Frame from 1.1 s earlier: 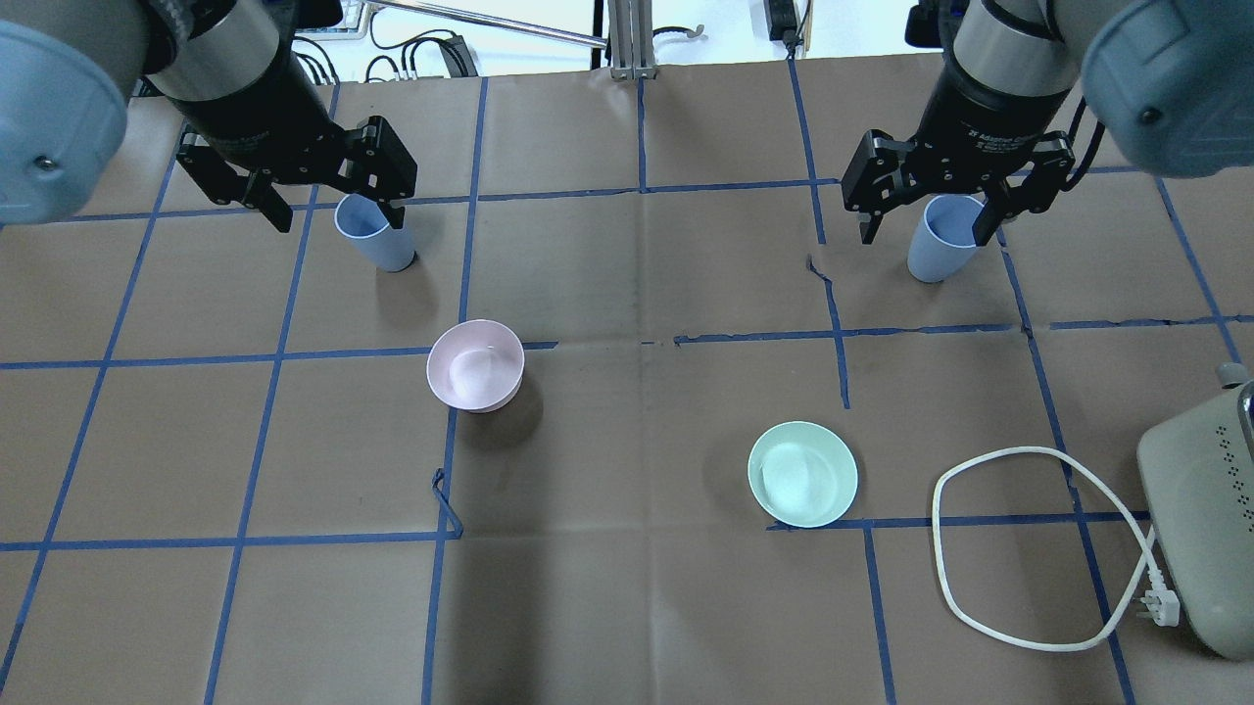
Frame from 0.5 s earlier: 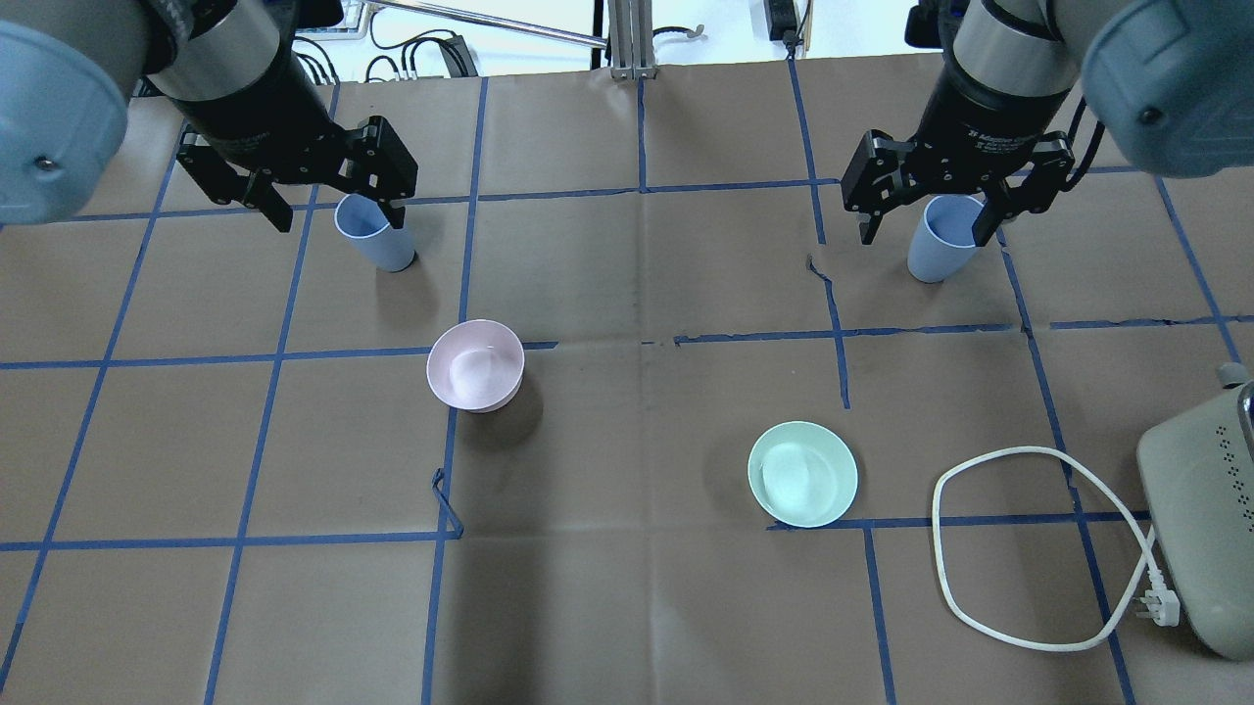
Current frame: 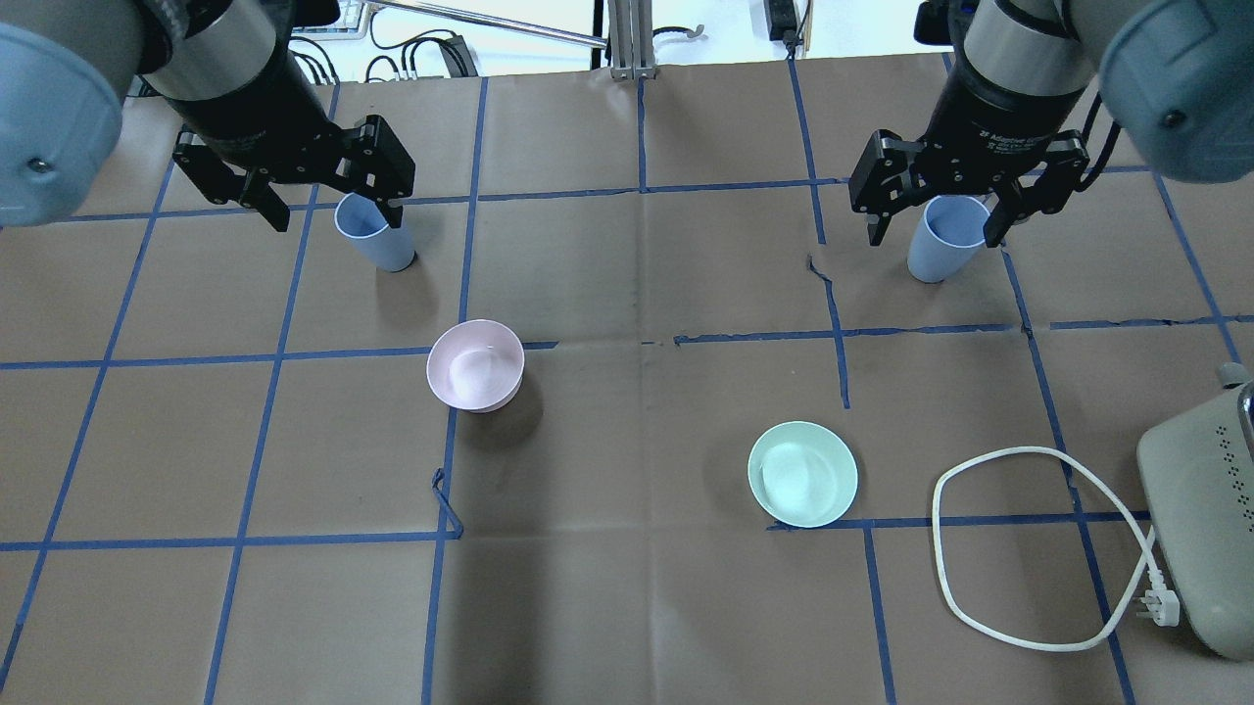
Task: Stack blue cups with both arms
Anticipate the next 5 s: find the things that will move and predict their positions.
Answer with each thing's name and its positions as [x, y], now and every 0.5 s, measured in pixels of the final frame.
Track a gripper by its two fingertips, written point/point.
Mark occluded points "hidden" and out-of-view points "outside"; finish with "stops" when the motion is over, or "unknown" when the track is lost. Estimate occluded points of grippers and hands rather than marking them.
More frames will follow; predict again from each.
blue cup: [376, 229] [376, 229] [376, 229] [376, 229] [376, 229] [376, 229] [379, 227] [412, 211] [517, 189] [610, 211] [627, 223]
robot's left gripper: [291, 221]/[392, 216] [291, 222]/[393, 217] [296, 219]/[396, 213] [323, 186]/[411, 180] [345, 189]/[417, 183] [370, 209]/[434, 205] [396, 220]/[425, 218] [421, 205]/[425, 205] [540, 168]/[545, 168] [635, 205]/[641, 205] [637, 212]/[664, 212]
robot's right gripper: [876, 237]/[981, 240] [877, 238]/[982, 240] [875, 233]/[980, 235] [877, 233]/[982, 234] [877, 236]/[980, 238] [932, 184]/[1028, 186] [996, 143]/[1083, 140] [997, 179]/[1074, 177] [967, 231]/[1038, 229] [964, 243]/[1023, 242] [988, 233]/[993, 233]

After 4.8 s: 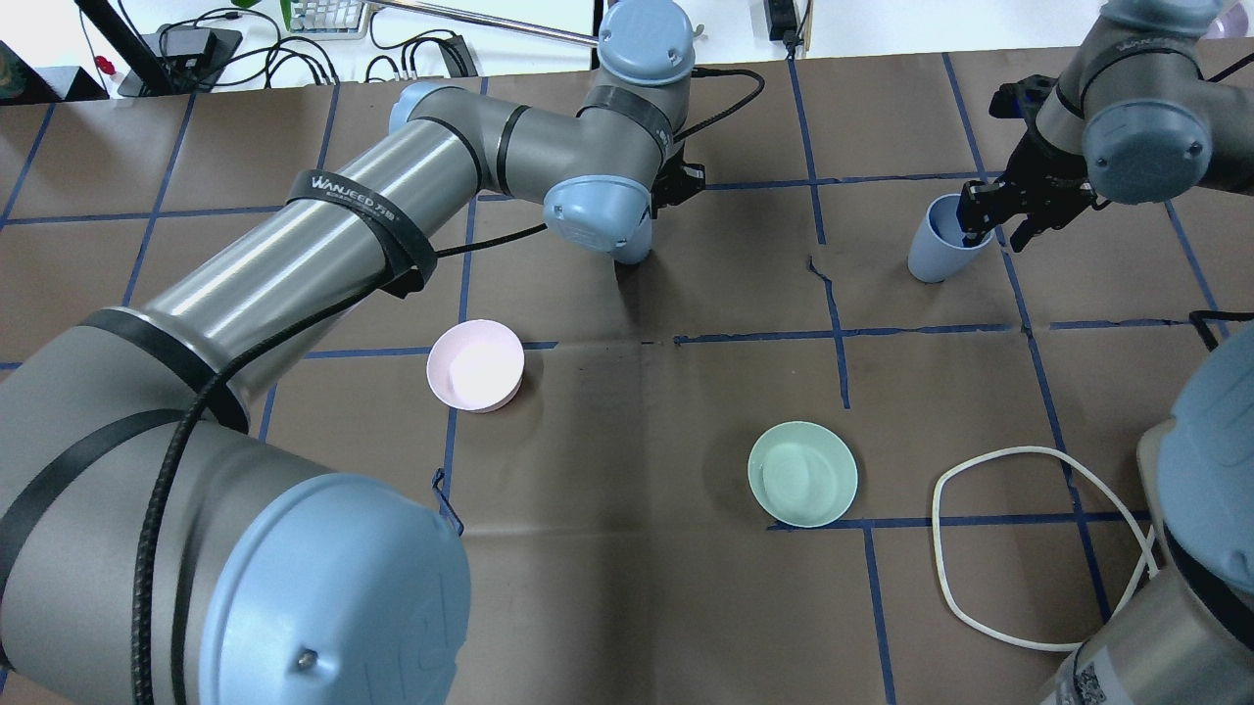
blue cup: [948, 237] [958, 206] [984, 153] [885, 144] [771, 143] [681, 156] [623, 166] [624, 183] [625, 196] stops
robot's left gripper: [639, 213]/[653, 212] [626, 197]/[680, 196] [577, 173]/[657, 175] [398, 192]/[493, 185] [329, 219]/[430, 210] stops
robot's right gripper: [981, 244]/[1001, 244] [991, 202]/[995, 202] [1027, 142]/[1030, 142] [952, 128]/[956, 129] [801, 139]/[805, 140] [681, 154]/[684, 155] [656, 167]/[660, 168] [657, 185]/[660, 185] [647, 196]/[666, 200] [625, 150]/[695, 167] [714, 139]/[800, 149]

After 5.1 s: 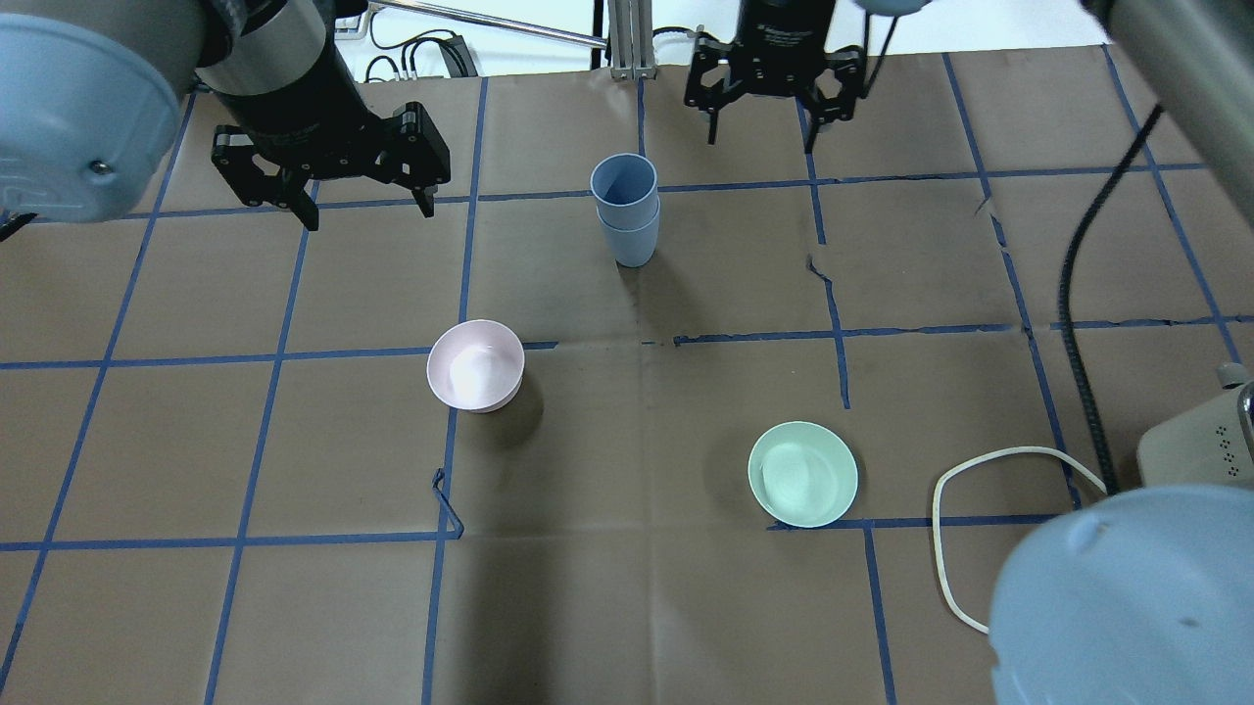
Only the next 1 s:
robot's right gripper: [748, 144]/[838, 150] [842, 202]/[946, 203] [852, 217]/[954, 219]

